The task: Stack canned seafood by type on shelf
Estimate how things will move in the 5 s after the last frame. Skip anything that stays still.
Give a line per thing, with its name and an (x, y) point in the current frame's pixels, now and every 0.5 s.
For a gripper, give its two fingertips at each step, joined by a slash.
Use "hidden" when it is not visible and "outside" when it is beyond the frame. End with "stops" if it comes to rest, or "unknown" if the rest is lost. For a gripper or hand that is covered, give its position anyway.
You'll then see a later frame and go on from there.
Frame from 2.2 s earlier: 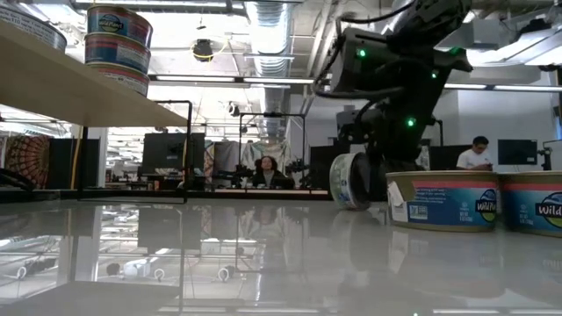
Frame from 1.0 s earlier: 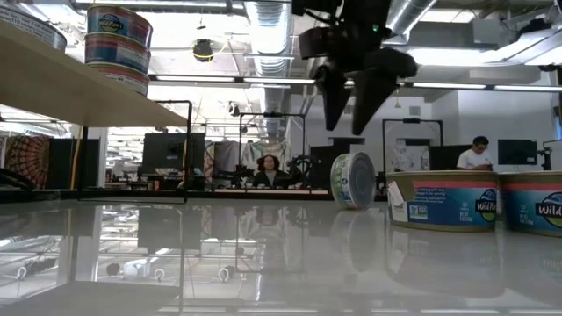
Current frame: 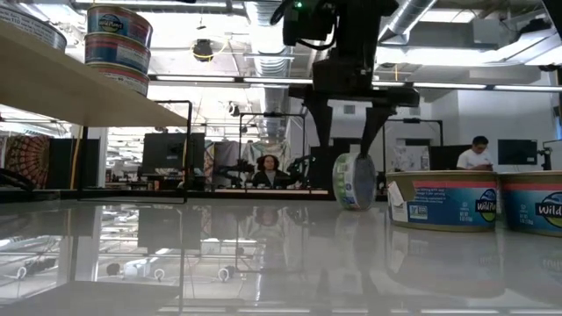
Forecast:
green and white labeled can: (355, 181) (357, 182) (350, 168) (299, 68) (277, 19) hidden hidden hidden hidden hidden (7, 2)
robot's left gripper: (196, 4)/outside (195, 6)/(180, 2) (195, 10)/(179, 20) outside/(175, 12) outside/(219, 19) outside/(227, 5) outside/(235, 11) outside/(243, 11) outside/(247, 1) outside outside
robot's right gripper: (364, 157)/(325, 151) (367, 174)/(342, 171) (354, 156)/(341, 157) (301, 54)/(294, 71) outside/(267, 12) outside/(265, 3) outside/(260, 1) outside outside/(248, 3) outside/(264, 16) outside/(261, 19)

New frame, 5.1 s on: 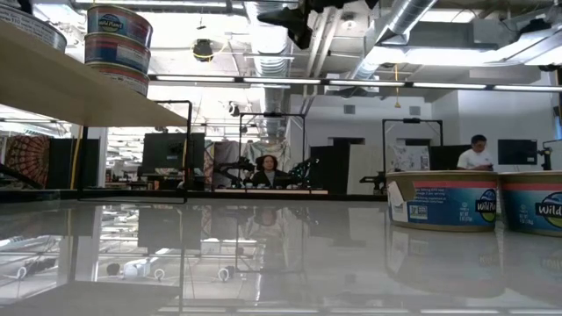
green and white labeled can: (7, 2) (12, 2) (21, 4) (36, 9) (42, 12) (40, 11) (39, 11) (40, 14) stops
silver can with white label: (28, 32) (28, 32) (28, 32) (30, 33) (33, 35) (33, 35) (33, 35) (37, 37) stops
robot's right gripper: outside/(256, 15) outside outside outside outside outside outside outside outside (263, 16)/(265, 55) (326, 55)/(326, 83)

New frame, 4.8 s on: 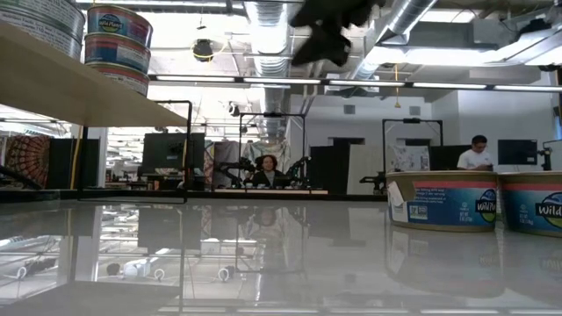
blue and pink labeled can: (443, 201) (443, 201) (443, 201) (443, 201) (443, 201) (443, 201) (443, 201) (442, 201) (438, 201) (431, 201) (424, 200)
robot's right gripper: (293, 28)/(292, 62) (364, 105)/(359, 123) (341, 45)/(347, 68) (320, 29)/(337, 46) (331, 78)/(339, 83) (410, 107)/(395, 105) (492, 146)/(448, 126) (494, 176)/(466, 158) (477, 179)/(469, 174) (464, 179)/(461, 177) (464, 204)/(461, 201)

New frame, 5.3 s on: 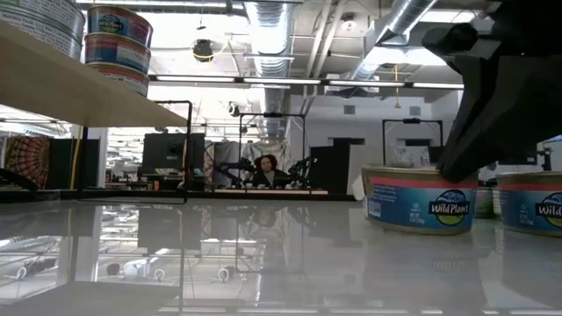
blue and pink labeled can: (420, 200) (421, 172) (422, 172) (414, 172) (406, 173) (404, 174) (400, 174) (403, 173) (403, 173) (373, 137) (342, 102)
robot's right gripper: (460, 186)/(456, 184) (440, 187)/(437, 185) (549, 119)/(512, 127) (509, 24)/(400, 47) (459, 61)/(373, 58) (459, 91)/(367, 79) (423, 129)/(340, 109) (428, 131)/(339, 115) (415, 161)/(349, 157) (421, 153)/(373, 159) (362, 86)/(340, 109)

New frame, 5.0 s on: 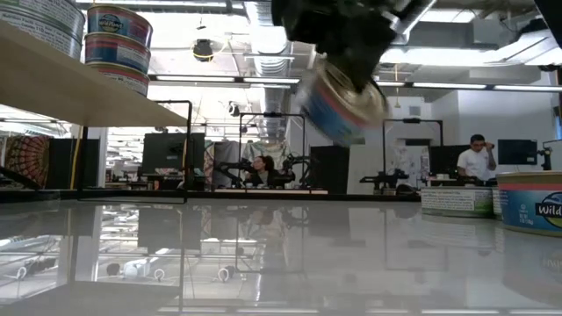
robot's left gripper: outside outside/(190, 5) outside outside/(220, 8) outside outside outside outside outside outside outside
robot's right gripper: (362, 86)/(340, 109) outside/(269, 27) outside/(259, 12) outside outside outside outside/(254, 3) outside outside outside outside

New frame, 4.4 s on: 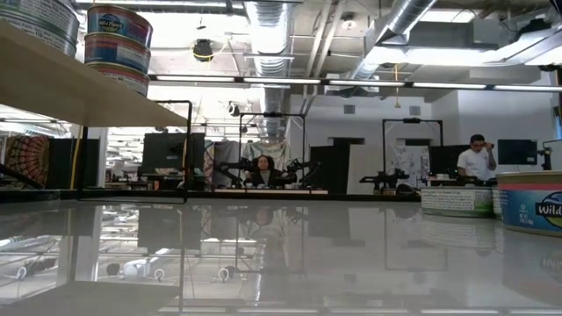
blue and pink labeled can: hidden hidden hidden hidden hidden hidden (123, 2) (130, 5) stops
robot's right gripper: outside outside outside outside outside outside outside outside (145, 3)/outside (142, 4)/outside outside

